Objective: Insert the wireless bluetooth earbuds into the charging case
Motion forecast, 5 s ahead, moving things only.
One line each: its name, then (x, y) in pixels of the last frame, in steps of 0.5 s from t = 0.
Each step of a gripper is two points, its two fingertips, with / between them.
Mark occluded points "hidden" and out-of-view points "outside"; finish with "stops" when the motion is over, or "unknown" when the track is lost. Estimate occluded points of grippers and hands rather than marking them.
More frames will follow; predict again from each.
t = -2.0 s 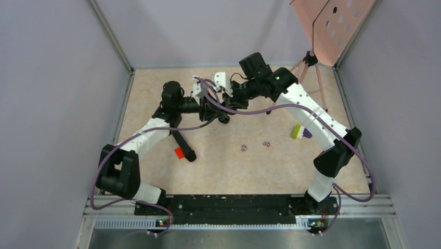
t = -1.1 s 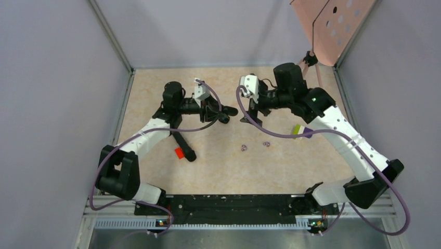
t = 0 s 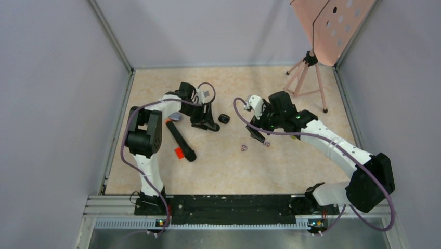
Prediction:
purple charging case: (175, 116) (175, 116) (176, 117) (185, 120) (199, 128) (207, 142) (216, 155) (221, 164) stops
robot's left gripper: (207, 129)/(215, 128) (165, 108)/(178, 107) (168, 117)/(183, 117) (180, 121)/(192, 122) (197, 123)/(206, 128) (222, 143)/(217, 155) (225, 157)/(216, 168) (214, 127)/(211, 147) (182, 112)/(198, 112) (175, 113)/(190, 108) (169, 115)/(184, 108)
robot's right gripper: (252, 135)/(261, 119) (252, 133)/(262, 117) (253, 132)/(262, 116) (253, 132)/(262, 116) (257, 127)/(268, 112) (266, 107)/(281, 97) (263, 108)/(278, 98) (257, 119)/(264, 107) (240, 143)/(236, 128) (234, 162)/(225, 148) (228, 169)/(221, 158)

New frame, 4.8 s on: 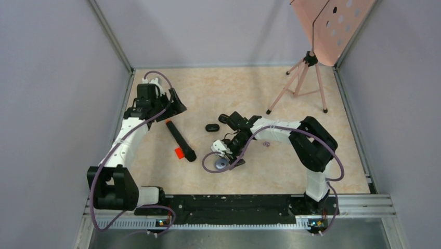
purple charging case: (221, 164) (223, 155) (224, 147) (225, 128) (227, 109) (227, 103) (229, 103) (232, 109) (233, 105) stops
robot's left gripper: (171, 115)/(185, 108) (170, 114)/(184, 107) (181, 109)/(192, 104) (210, 95)/(215, 94) (222, 98)/(225, 97) (226, 98)/(227, 98) (228, 100)/(228, 100) (228, 108)/(228, 112) (231, 102)/(231, 106) (231, 101)/(232, 107) (232, 103)/(233, 110)
robot's right gripper: (229, 169)/(220, 156) (227, 168)/(220, 158) (228, 152)/(225, 144) (232, 115)/(233, 105) (232, 109)/(234, 99) (230, 105)/(232, 95) (231, 109)/(234, 95) (237, 105)/(240, 96) (237, 110)/(238, 103) (238, 106)/(238, 103) (236, 106)/(237, 103)

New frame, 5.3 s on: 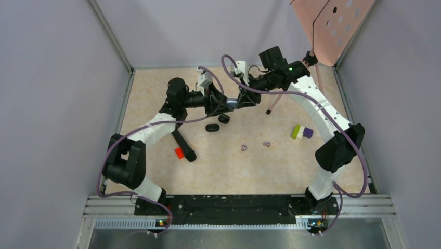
purple charging case: (232, 102) (232, 102) (232, 101) (233, 100) (231, 98) (221, 97) (217, 98) stops
robot's left gripper: (233, 102)/(234, 109) (233, 104)/(233, 108) (234, 103)/(234, 108) (234, 104)/(235, 109) (231, 102)/(231, 106) (220, 103)/(221, 105) (217, 104)/(218, 106) stops
robot's right gripper: (236, 106)/(237, 102) (236, 105)/(237, 101) (235, 106)/(236, 100) (238, 97)/(240, 93) (243, 87)/(246, 82) (267, 122)/(268, 118) (268, 132)/(270, 129) (265, 138)/(268, 136) (266, 142)/(269, 140) (264, 147)/(267, 144) (263, 148)/(265, 145)

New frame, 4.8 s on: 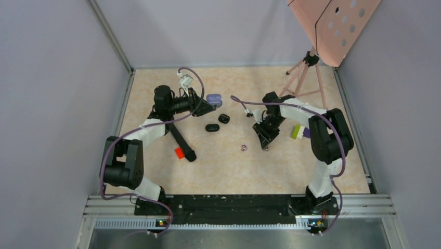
purple charging case: (214, 100) (214, 100) (214, 101) (214, 101) (220, 99) (223, 98) stops
purple earbud: (266, 148) (265, 149) (265, 150) (265, 149) (248, 113) (235, 97) (229, 97) stops
robot's left gripper: (214, 106)/(216, 107) (214, 106)/(216, 108) (214, 106)/(216, 108) (214, 107)/(216, 108) (217, 105)/(218, 107) (224, 104)/(225, 107) stops
robot's right gripper: (263, 148)/(266, 145) (264, 147)/(265, 146) (264, 149)/(265, 147) (265, 148)/(265, 148) (255, 109)/(255, 108) (234, 95)/(234, 94) (230, 94)/(230, 94) (230, 97)/(230, 96) (230, 98)/(231, 96) (230, 97)/(232, 92) (228, 98)/(231, 92)

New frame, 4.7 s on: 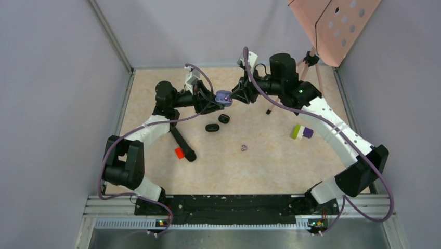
robot's right gripper: (229, 96)/(231, 91) (226, 98)/(231, 91) (225, 96)/(231, 89) (224, 97)/(231, 90) (224, 96)/(231, 88) (230, 91)/(236, 84) (230, 92)/(236, 84) (229, 95)/(234, 88) (229, 97)/(234, 90) (231, 99)/(233, 92) (225, 101)/(226, 94)

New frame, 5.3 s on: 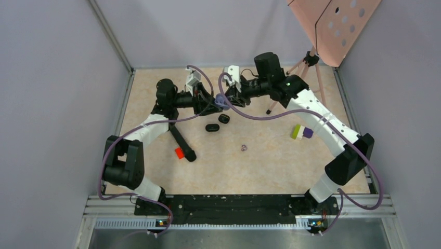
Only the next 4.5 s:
purple charging case: (223, 101) (223, 102) (222, 101) (220, 97) (219, 94) (215, 92) (206, 92) (205, 93) (204, 95) (203, 98)
purple earbud: hidden hidden hidden hidden hidden (219, 93) (210, 93) (208, 95) (207, 98) (207, 100)
robot's left gripper: (222, 105)/(223, 109) (222, 106)/(222, 109) (222, 105)/(222, 109) (220, 101)/(220, 104) (220, 98)/(220, 102) (217, 96)/(217, 99) (206, 96)/(208, 97) (204, 97)/(206, 99) (203, 100)/(206, 101) (203, 103)/(205, 104)
robot's right gripper: (224, 103)/(224, 96) (223, 104)/(223, 99) (223, 102)/(223, 101) (223, 96)/(223, 95) (223, 93)/(224, 90) (232, 87)/(235, 81) (247, 132)/(248, 131) (249, 144)/(251, 143) (246, 148)/(249, 147) (243, 147)/(245, 146)

